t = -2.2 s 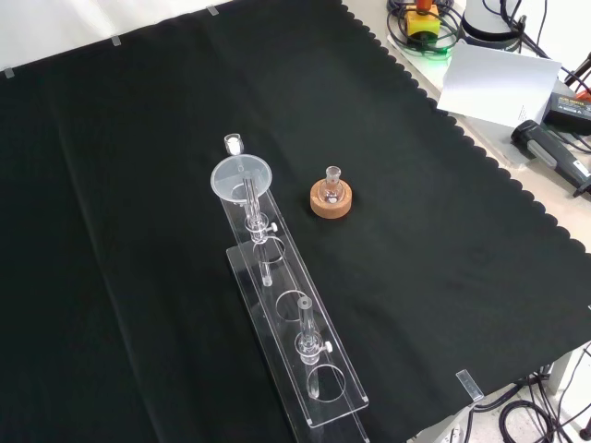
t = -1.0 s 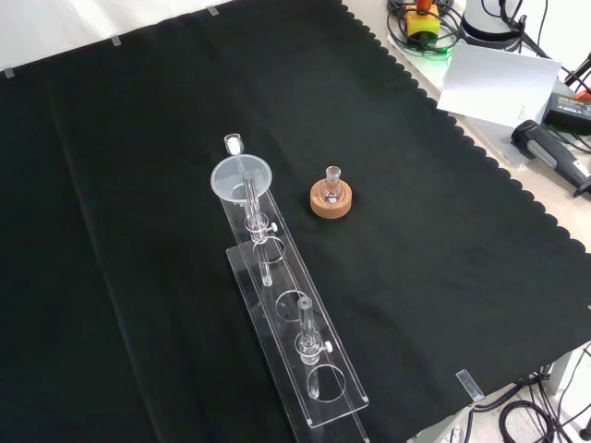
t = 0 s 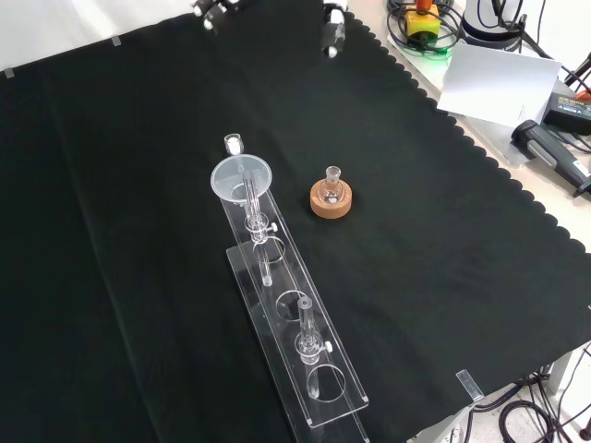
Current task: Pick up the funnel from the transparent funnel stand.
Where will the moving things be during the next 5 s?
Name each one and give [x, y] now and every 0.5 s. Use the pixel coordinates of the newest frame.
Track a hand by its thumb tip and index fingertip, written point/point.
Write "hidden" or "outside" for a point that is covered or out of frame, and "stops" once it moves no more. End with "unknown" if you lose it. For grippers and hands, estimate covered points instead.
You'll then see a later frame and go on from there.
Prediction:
white five-fingered robot hand: [331, 56]/[214, 32] [311, 77]/[194, 57] [291, 102]/[176, 90] [283, 113]/[175, 109] [291, 131]/[184, 132] [302, 151]/[196, 150] [312, 169]/[207, 167] [310, 180]/[206, 180] [303, 186]/[200, 186] [296, 191]/[194, 190] [291, 194]/[188, 193]

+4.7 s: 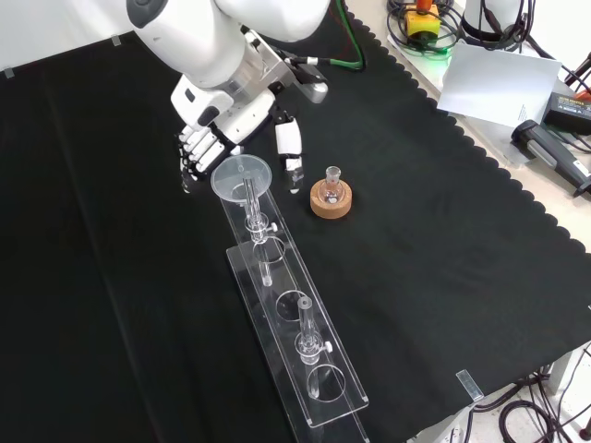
translucent plastic funnel: [242, 183] [242, 183] [242, 183] [241, 183] [241, 183] [240, 183] [239, 181] [238, 179] [236, 177] [231, 156] [224, 134]
white five-fingered robot hand: [294, 193]/[191, 192] [290, 194]/[187, 194] [285, 190]/[184, 188] [283, 190]/[182, 188] [284, 196]/[184, 194] [281, 197]/[190, 196] [277, 195]/[193, 193] [273, 193]/[193, 189] [270, 191]/[193, 185] [263, 173]/[184, 163] [257, 152]/[175, 139]

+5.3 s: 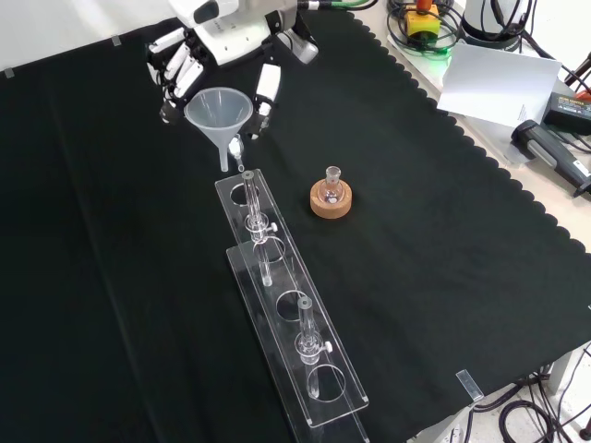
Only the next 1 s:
white five-fingered robot hand: [253, 138]/[169, 123] [252, 131]/[170, 115] [252, 126]/[170, 110]

